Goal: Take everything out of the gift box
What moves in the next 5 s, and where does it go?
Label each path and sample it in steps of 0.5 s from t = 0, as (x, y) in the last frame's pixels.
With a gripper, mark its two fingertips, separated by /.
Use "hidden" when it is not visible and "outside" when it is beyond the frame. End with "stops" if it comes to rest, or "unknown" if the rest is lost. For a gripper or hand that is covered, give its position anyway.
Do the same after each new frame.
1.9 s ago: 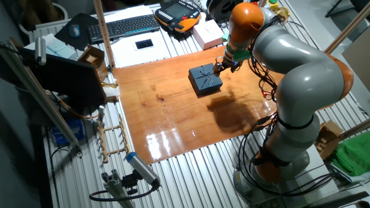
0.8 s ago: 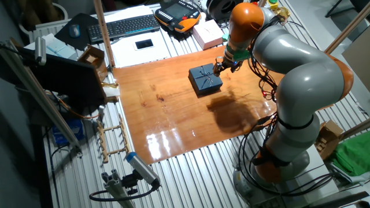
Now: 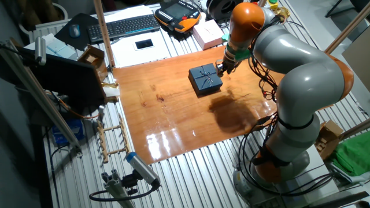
robot gripper: (221, 75)/(228, 73) (221, 75)/(225, 73) (219, 74)/(221, 73) (216, 74)/(219, 73) (215, 75)/(217, 73) (213, 74)/(215, 73) (210, 73)/(213, 72) (210, 72)/(213, 70) (210, 72)/(212, 70) (208, 72)/(210, 71) (205, 74)/(208, 72)

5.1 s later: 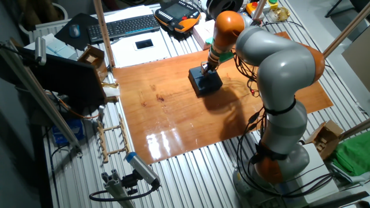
dark blue gift box lid with ribbon bow: (205, 78) (205, 78) (205, 78) (205, 78) (205, 78) (205, 78) (205, 78) (206, 77) (205, 75) (203, 75) (197, 77)
robot gripper: (205, 74)/(207, 73) (203, 76)/(206, 75) (203, 76)/(205, 75) (202, 78)/(204, 77) (203, 78)/(205, 76) (204, 77)/(206, 76) (205, 76)/(207, 75) (204, 74)/(207, 73) (204, 73)/(206, 71) (201, 71)/(203, 70) (195, 73)/(197, 72)

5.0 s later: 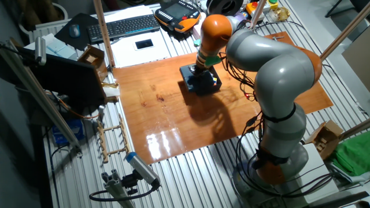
dark blue gift box lid with ribbon bow: (197, 77) (193, 79) (193, 79) (190, 80) (184, 83) (181, 85) (179, 87) (179, 89) stops
robot gripper: (195, 73)/(197, 72) (191, 76)/(194, 75) (191, 76)/(193, 75) (188, 77)/(190, 75) (182, 80)/(185, 78) (179, 82)/(182, 81) (177, 84)/(180, 83) (177, 87)/(179, 85) (176, 89)/(179, 87) (176, 89)/(179, 88) (175, 85)/(182, 83)

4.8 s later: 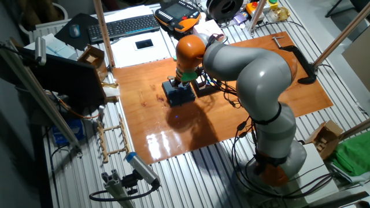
robot gripper: (174, 87)/(181, 86) (176, 83)/(184, 79) (184, 80)/(191, 76) (191, 78)/(198, 73) (195, 79)/(201, 73) (198, 79)/(205, 73) (199, 79)/(206, 73) (198, 78)/(207, 73) (198, 78)/(207, 73) (200, 78)/(212, 75) (198, 77)/(211, 78)

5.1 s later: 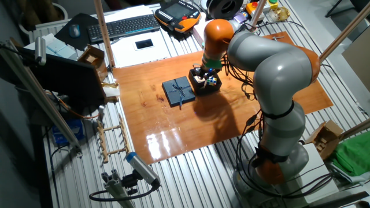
robot gripper: (197, 76)/(210, 78) (195, 74)/(208, 77) (195, 72)/(205, 77) (196, 72)/(206, 78) (197, 72)/(205, 79) (197, 72)/(204, 80) (197, 73)/(204, 81) stops

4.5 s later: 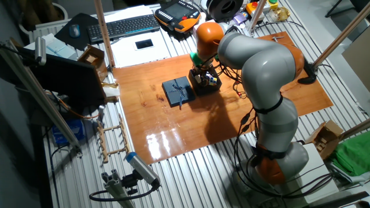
small wooden block: (200, 80) (200, 80) (200, 80) (200, 80) (200, 80) (199, 79) (199, 79) (200, 76) (201, 74) (204, 73) (207, 72)
robot gripper: (197, 74)/(203, 83) (197, 74)/(203, 83) (197, 75)/(203, 83) (197, 75)/(203, 84) (197, 76)/(202, 83) (198, 77)/(202, 83) (198, 76)/(202, 81) (198, 73)/(202, 79) (199, 71)/(203, 77) (202, 70)/(206, 76) (205, 69)/(209, 75)

